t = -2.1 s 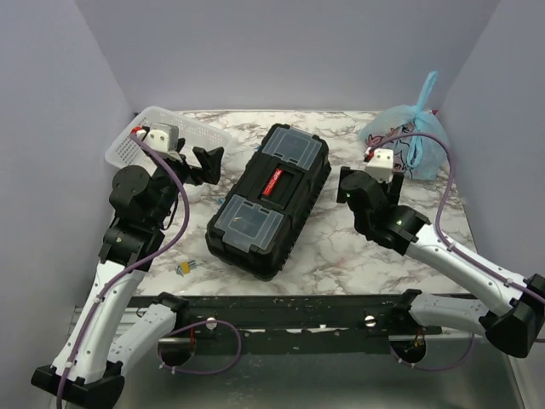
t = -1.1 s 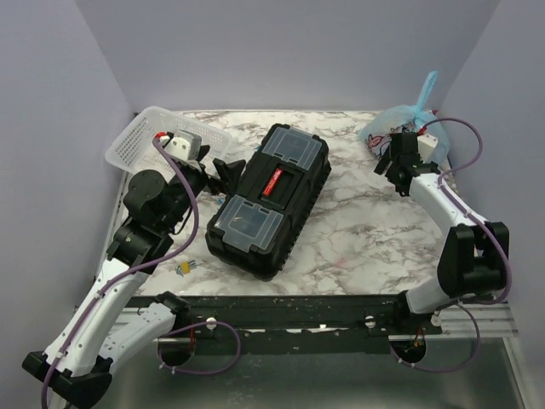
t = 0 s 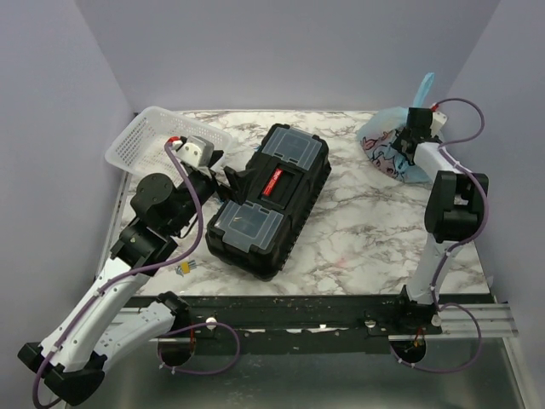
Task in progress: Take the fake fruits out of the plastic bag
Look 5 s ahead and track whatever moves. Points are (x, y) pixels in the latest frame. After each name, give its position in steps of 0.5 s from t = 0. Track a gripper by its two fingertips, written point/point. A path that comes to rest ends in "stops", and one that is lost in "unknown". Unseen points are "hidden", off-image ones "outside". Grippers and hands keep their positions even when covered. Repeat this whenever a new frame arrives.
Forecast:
light blue plastic bag: (399, 144) (391, 158) (383, 174) (368, 199) (359, 215) (360, 218) stops
robot's left gripper: (225, 152)/(257, 169) (231, 154)/(262, 171) (240, 159)/(270, 176) (245, 160)/(274, 177) (262, 168)/(287, 187) (276, 178)/(299, 199) (285, 187)/(307, 210) (295, 191)/(316, 215) (333, 177)/(350, 201) (344, 181)/(352, 203) (353, 185)/(360, 209)
robot's right gripper: (400, 147)/(412, 155) (392, 170)/(399, 175) (384, 192)/(388, 195) (360, 218)/(362, 219) (347, 236)/(351, 238) (358, 216)/(371, 224) (379, 201)/(394, 212) (373, 208)/(380, 211) (370, 211)/(370, 211) (367, 212)/(367, 212) (365, 216)/(365, 216)

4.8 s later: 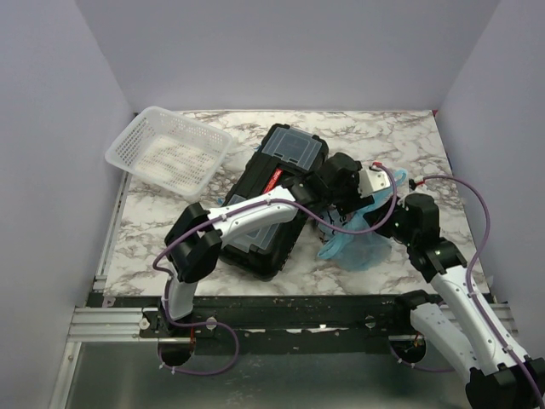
robot's left gripper: (351, 183)/(358, 202) (352, 190)/(358, 212) (355, 193)/(355, 194) (345, 168)/(346, 168) (349, 176)/(349, 176) (349, 177)/(350, 178) (357, 164)/(357, 164) (348, 159)/(348, 160) (330, 166)/(348, 177) (335, 192)/(351, 199) (357, 181)/(357, 181)
robot's right gripper: (365, 215)/(365, 215) (365, 218)/(365, 218) (371, 218)/(371, 218) (392, 227)/(392, 227) (372, 206)/(388, 217) (351, 199)/(371, 202) (338, 225)/(350, 228) (336, 244)/(344, 245) (340, 238)/(349, 240) (345, 234)/(353, 236) (342, 239)/(346, 241)

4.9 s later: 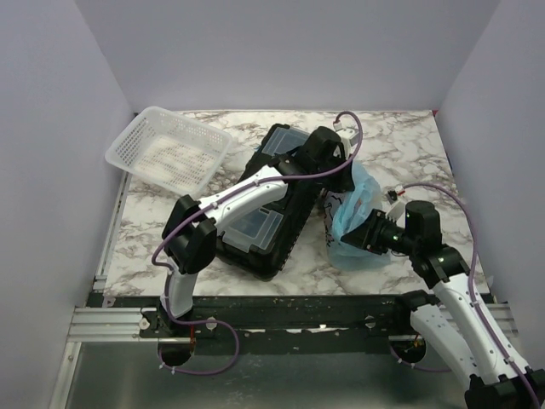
light blue plastic bag: (357, 217) (351, 212) (353, 214) (353, 215) (355, 211) (357, 205) (359, 201) (361, 197) (358, 186) (356, 178) (357, 174)
robot's left gripper: (353, 187)/(354, 188) (370, 145)/(371, 145) (363, 154)/(367, 156) (335, 147)/(352, 162) (318, 221)/(330, 243) (319, 225)/(341, 246) (339, 195)/(365, 207) (348, 191)/(354, 195) (345, 198)/(346, 198) (346, 227)/(346, 227) (332, 235)/(335, 249)
robot's right gripper: (342, 238)/(348, 240) (337, 249)/(340, 250) (349, 223)/(359, 226) (360, 197)/(381, 205) (351, 171)/(373, 176) (369, 152)/(369, 152) (370, 151)/(370, 151) (373, 148)/(375, 148) (379, 128)/(379, 128) (381, 122)/(381, 122) (372, 119)/(372, 119)

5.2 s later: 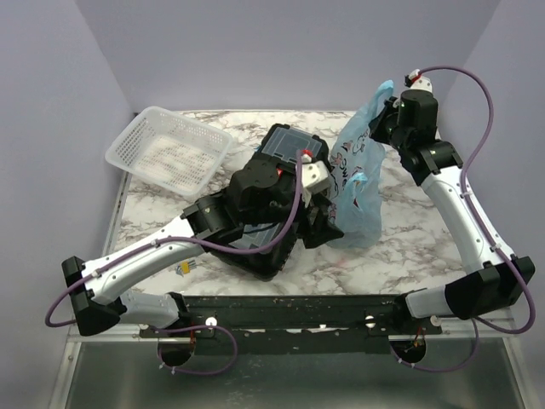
light blue plastic bag: (357, 175) (355, 177) (354, 180) (354, 185) (355, 182) (351, 190) (352, 185) (352, 185) (352, 186) (353, 186) (349, 190)
yellow-orange fake mango: hidden (362, 187) (361, 189) (359, 185) (353, 186) (352, 193) stops
robot's left gripper: (332, 204)/(344, 232) (353, 167)/(369, 188) (362, 183)/(362, 184) (349, 209)/(349, 209) (342, 250)/(342, 250) (345, 256)/(345, 256) (344, 256)/(344, 256) (344, 258)/(344, 259) (346, 254)/(348, 267) (324, 199)/(337, 226) (337, 176)/(360, 193)
robot's right gripper: (372, 123)/(372, 123) (369, 125)/(374, 126) (367, 111)/(391, 115) (370, 102)/(378, 103) (363, 83)/(363, 83) (346, 118)/(368, 122) (365, 161)/(394, 168) (360, 182)/(381, 192) (363, 191)/(363, 191) (368, 193)/(368, 193) (370, 193)/(370, 193)

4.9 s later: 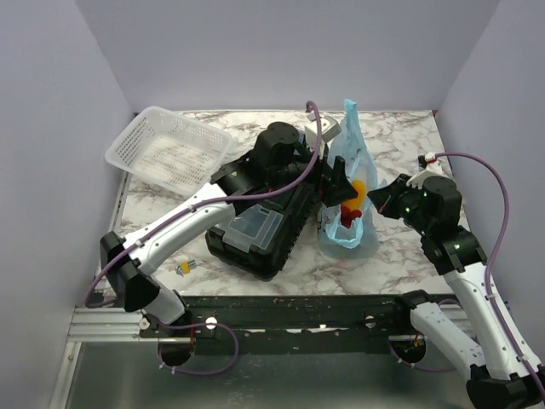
light blue plastic bag: (349, 189) (348, 192) (370, 187) (369, 204) (366, 203) (369, 203) (367, 206) (364, 209) (361, 211) stops
yellow-orange fake mango: (354, 194) (355, 198) (366, 199) (380, 196) (374, 199) (372, 201) (373, 204) stops
cluster of small red fake fruits: (350, 216) (347, 217) hidden hidden (362, 221) (362, 223) (364, 224) stops
robot's left gripper: (336, 175)/(358, 194) (345, 179)/(356, 186) (356, 161)/(356, 161) (314, 176)/(315, 176) (310, 174)/(322, 180) (350, 188)/(359, 208) (355, 268)/(358, 276) (344, 271)/(348, 291) (343, 198)/(350, 236) (366, 200)/(378, 217) (365, 201)/(373, 207)
robot's right gripper: (370, 193)/(370, 193) (373, 194)/(373, 194) (404, 180)/(404, 180) (422, 184)/(422, 184) (410, 194)/(410, 194) (403, 195)/(403, 195) (401, 196)/(401, 196) (407, 202)/(407, 202) (388, 207)/(388, 207) stops

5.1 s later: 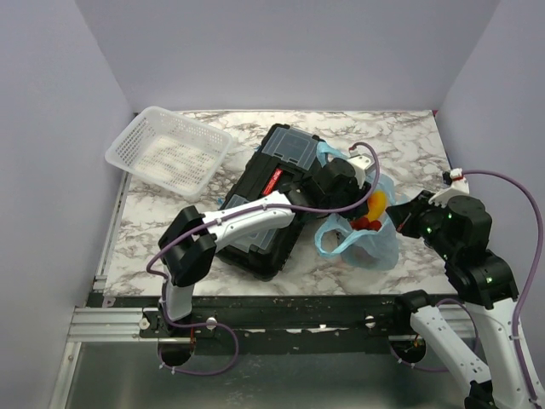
light blue plastic bag: (359, 213) (359, 216) (360, 216) (359, 213) (361, 216) (360, 226) (357, 222) (356, 222) (357, 220) (362, 211) (361, 210)
round red fake fruit: hidden (367, 203) (367, 202) (364, 195) (364, 195) hidden hidden (356, 199) (354, 198) (349, 194) hidden
yellow-orange fake mango: (376, 205) (380, 210) (379, 212) (377, 210) (377, 213) (374, 223) hidden (367, 219) (367, 219) hidden (357, 190)
cluster of small red fake fruits: (366, 226) hidden hidden (365, 227) (367, 229) (367, 233) (362, 233) (361, 232) (361, 232) hidden (358, 207)
robot's left gripper: (360, 206)/(368, 211) (353, 217)/(374, 225) (357, 222)/(367, 226) (365, 211)/(365, 211) (366, 219)/(369, 221) (345, 262)/(351, 268) (342, 253)/(352, 264) (338, 247)/(346, 263) (350, 251)/(356, 270) (351, 260)/(358, 276) (347, 259)/(355, 275)
robot's right gripper: (388, 208)/(388, 208) (390, 207)/(390, 207) (388, 210)/(388, 210) (390, 210)/(390, 210) (390, 222)/(390, 222) (384, 230)/(404, 243) (361, 211)/(388, 221) (353, 197)/(381, 197) (355, 196)/(386, 196) (368, 167)/(368, 167) (365, 151)/(367, 151)

